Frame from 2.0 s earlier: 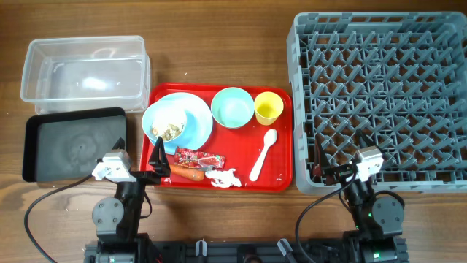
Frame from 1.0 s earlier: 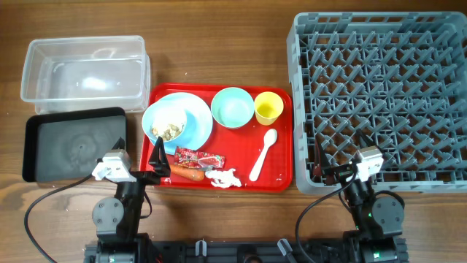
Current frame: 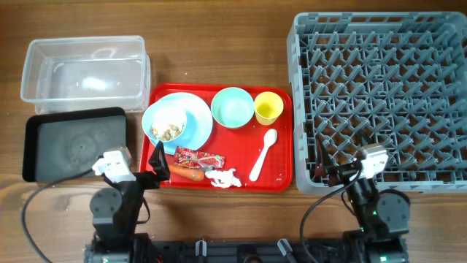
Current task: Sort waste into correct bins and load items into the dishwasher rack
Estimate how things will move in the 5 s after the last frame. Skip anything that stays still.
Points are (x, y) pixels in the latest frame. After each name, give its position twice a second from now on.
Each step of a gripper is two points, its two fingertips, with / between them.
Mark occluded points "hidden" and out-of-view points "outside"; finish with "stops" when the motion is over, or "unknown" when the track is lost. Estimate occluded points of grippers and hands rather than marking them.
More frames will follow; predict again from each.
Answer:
red wrapper: (199, 159) (199, 159) (199, 159) (198, 141) (117, 90) (109, 89) (107, 89) stops
crumpled white napkin: (223, 178) (223, 178) (223, 178) (223, 178) (223, 178) (223, 178) (220, 176) (211, 153) hidden (130, 76) (130, 76)
light blue bowl: (165, 122) (165, 122) (165, 122) (165, 122) (165, 122) (165, 122) (165, 122) (165, 122) (165, 122) (160, 123) (137, 129)
rice and food scraps: (168, 126) (168, 126) (168, 126) (168, 126) (168, 126) (168, 126) (168, 126) (168, 126) (168, 126) (163, 127) (139, 133)
robot's left gripper: (124, 146)/(160, 143) (152, 155)/(182, 144) (178, 163)/(199, 152) (186, 137)/(186, 137) (88, 72)/(103, 60) (194, 149)/(220, 148) (224, 175)/(228, 177) (160, 83)/(160, 83) (109, 76)/(133, 63) (177, 121)/(193, 119) (183, 124)/(183, 124)
robot's right gripper: (319, 140)/(357, 131) (311, 141)/(346, 138) (311, 141)/(346, 138) (311, 141)/(346, 138) (311, 142)/(346, 139) (311, 144)/(346, 141) stops

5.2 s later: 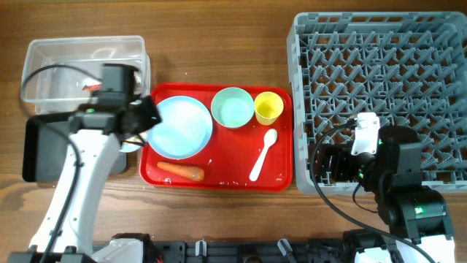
light blue bowl: (128, 131) (109, 129) (103, 121) (101, 126) (112, 125) (141, 126) (217, 138) (238, 149) stops
rice and food scraps: (130, 135) (104, 138) (100, 148) stops
yellow cup: (269, 108) (269, 108) (269, 108) (269, 108) (269, 108) (269, 108) (269, 108) (269, 108) (269, 108) (263, 99) (264, 91)
robot's left gripper: (156, 118)/(156, 118) (109, 112)/(109, 112) (95, 110)/(95, 110) (97, 115)/(97, 114) (95, 114)/(95, 114) (138, 108)/(138, 108) (245, 148)/(245, 148) (240, 106)/(260, 111) (253, 100)/(267, 102) (257, 108)/(257, 108) (250, 93)/(251, 93)
robot's right gripper: (311, 147)/(346, 144) (311, 148)/(346, 145) (311, 148)/(346, 145) (311, 148)/(346, 145) (311, 148)/(346, 146) (311, 148)/(346, 146) (311, 148)/(346, 146) (317, 148)/(353, 149) (318, 147)/(354, 150) (318, 147)/(354, 150) (282, 129)/(307, 114)

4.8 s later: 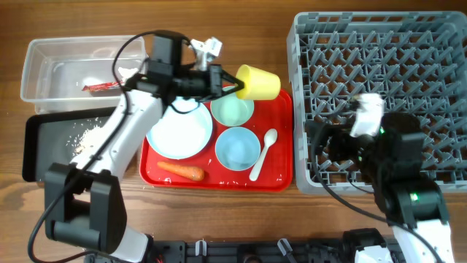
light blue bowl: (238, 149) (238, 149) (238, 149) (238, 149) (238, 149) (238, 149) (238, 147) (268, 132) (339, 104) (411, 77) (437, 62)
yellow cup: (258, 83) (274, 102) (327, 104) (380, 107) (417, 121) (426, 142) stops
robot's left gripper: (245, 86)/(245, 86) (262, 103)/(262, 103) (262, 104)/(262, 104) (195, 130)/(213, 122) (165, 130)/(187, 122) (163, 131)/(187, 122) (116, 146)/(143, 126) (115, 147)/(142, 126) (114, 143)/(143, 121) (114, 136)/(143, 113) (115, 135)/(144, 112)
robot's right gripper: (310, 125)/(345, 123) (273, 126)/(289, 101) (275, 123)/(283, 104) (332, 113)/(355, 113) (430, 124)/(449, 144) (406, 94)/(431, 120) (248, 142)/(268, 137) (315, 92)/(315, 92) outside outside (431, 45)/(451, 47)

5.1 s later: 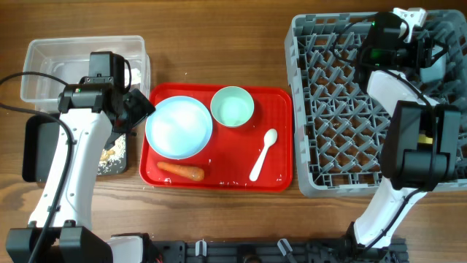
mint green bowl: (232, 107) (232, 107) (231, 108) (233, 107) hidden hidden (421, 74) (406, 82) hidden (374, 91) (374, 91)
robot's right gripper: (427, 44)/(449, 46) (344, 31)/(378, 25) (234, 92)/(252, 88) (254, 105)/(257, 105) (297, 59)/(298, 59) (450, 45)/(450, 45) (428, 76)/(428, 76) (395, 93)/(400, 93) (330, 78)/(353, 79) (251, 129)/(273, 129) (256, 136)/(277, 140)

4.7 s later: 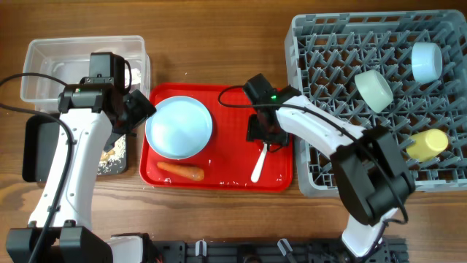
white plastic spoon: (263, 156) (262, 156) (294, 140) (326, 124) (320, 134) (310, 145) hidden hidden (310, 145) stops
light blue plate: (179, 127) (179, 127) (179, 127) (179, 127) (179, 127) (179, 127) (209, 112) (286, 76) (346, 51) (343, 70) (341, 71)
robot's left gripper: (115, 137)/(145, 113) (116, 143)/(147, 119) (116, 143)/(147, 119) (116, 143)/(147, 119) (116, 143)/(147, 120) (109, 150)/(138, 125) (95, 158)/(122, 129) (95, 158)/(122, 129) (95, 158)/(122, 129) (95, 157)/(122, 129) (117, 156)/(147, 130)
robot's right gripper: (254, 138)/(275, 141) (262, 136)/(274, 138) (260, 134)/(271, 135) (334, 89)/(346, 90) (307, 107)/(329, 108) (210, 122)/(230, 115) (221, 129)/(223, 128) (278, 87)/(278, 86) (387, 57)/(387, 57) (360, 70)/(372, 70) (320, 93)/(363, 91)

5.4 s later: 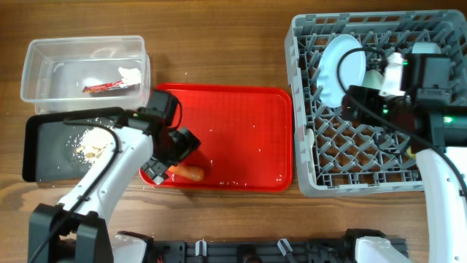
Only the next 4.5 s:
orange carrot: (182, 172) (182, 172) (183, 167) (163, 155) (120, 147) (77, 151) (81, 157) (81, 157) hidden (80, 156)
robot's left gripper: (168, 175)/(194, 150) (177, 181)/(198, 160) (182, 171)/(194, 159) (182, 164)/(187, 160) (106, 141)/(109, 134) (78, 159)/(80, 149) (69, 146)/(76, 120) (145, 156)/(179, 144) (121, 155)/(161, 146) (116, 163)/(156, 155)
robot's right gripper: (342, 101)/(382, 107) (345, 103)/(384, 111) (345, 103)/(384, 112) (344, 103)/(384, 112) (344, 103)/(384, 112) (344, 103)/(383, 112) (344, 102)/(384, 110) (318, 112)/(350, 117) (341, 119)/(382, 118) (347, 134)/(391, 132)

